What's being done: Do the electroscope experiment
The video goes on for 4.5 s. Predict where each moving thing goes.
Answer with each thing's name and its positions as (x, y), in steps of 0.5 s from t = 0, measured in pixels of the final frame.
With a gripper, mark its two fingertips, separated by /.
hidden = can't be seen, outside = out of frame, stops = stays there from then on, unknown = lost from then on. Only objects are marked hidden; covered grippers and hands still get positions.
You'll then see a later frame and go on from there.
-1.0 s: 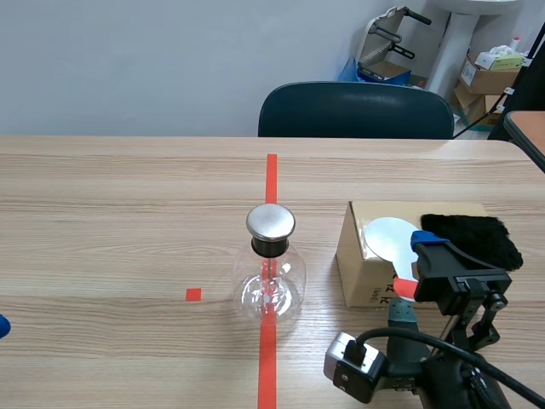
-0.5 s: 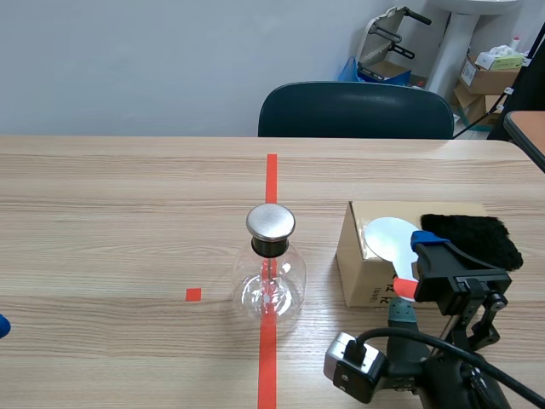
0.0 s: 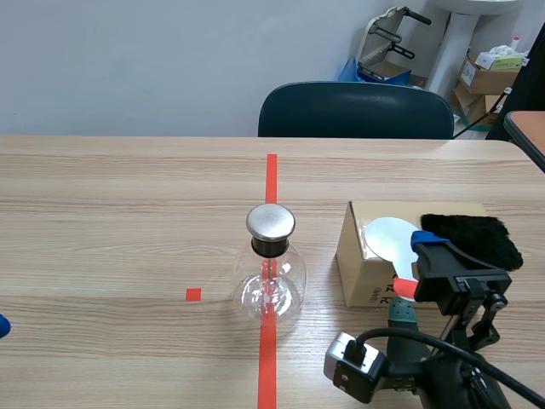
robot's left gripper: outside outside outside outside (14, 290)/outside outside outside outside/(18, 297) outside/(52, 284) (14, 270)/(71, 290)
robot's right gripper: (396, 302)/(419, 244) (396, 303)/(419, 244) (396, 303)/(419, 244) (396, 303)/(419, 244) (396, 303)/(420, 245) (381, 345)/(423, 283) (354, 306)/(443, 228) (352, 167)/(441, 107) (336, 172)/(421, 114) (336, 174)/(420, 115)

